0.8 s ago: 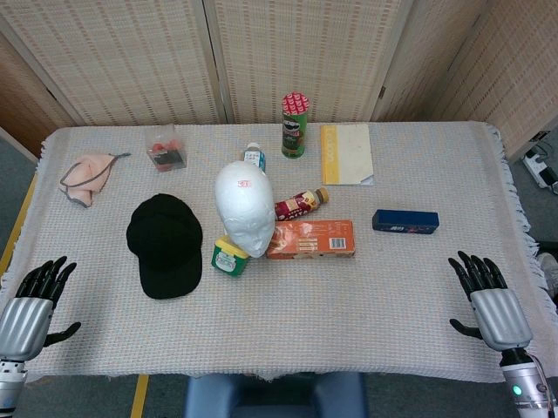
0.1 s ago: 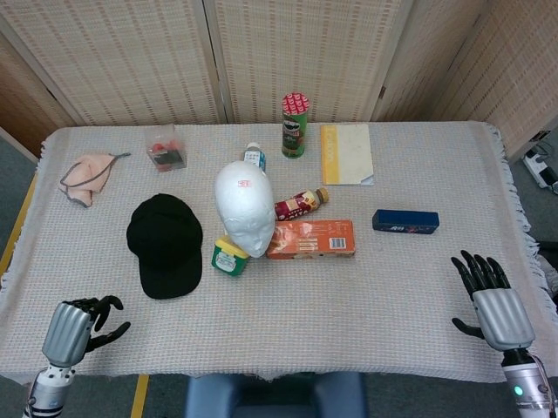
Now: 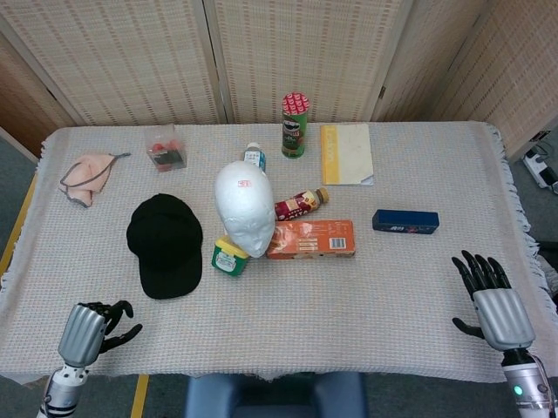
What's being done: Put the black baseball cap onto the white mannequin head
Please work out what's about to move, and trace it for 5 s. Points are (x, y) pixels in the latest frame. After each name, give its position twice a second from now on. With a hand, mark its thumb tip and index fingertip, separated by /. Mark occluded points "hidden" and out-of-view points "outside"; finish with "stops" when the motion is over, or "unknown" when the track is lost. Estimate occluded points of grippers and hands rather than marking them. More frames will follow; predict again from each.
black baseball cap: (166, 244) (166, 244) (166, 244) (166, 244) (165, 242) (160, 234) (144, 200) (180, 168) (230, 182) (250, 209) (247, 214)
left hand: (141, 326)/(132, 316) (173, 327)/(170, 315) (172, 309)/(170, 296) (173, 301)/(167, 290) (167, 293)/(164, 286) (156, 279)/(154, 275) (126, 238)/(122, 233) (159, 216)/(156, 210) (209, 234)/(209, 226) (232, 255)/(234, 246) (178, 282)/(179, 250)
right hand: (453, 319)/(452, 258) (453, 321)/(452, 259) (454, 322)/(452, 260) (458, 319)/(458, 257) (459, 319)/(460, 256) (459, 320)/(459, 258) (456, 325)/(455, 260) (458, 325)/(459, 260) (463, 324)/(466, 257) (465, 323)/(468, 256) (463, 326)/(464, 259)

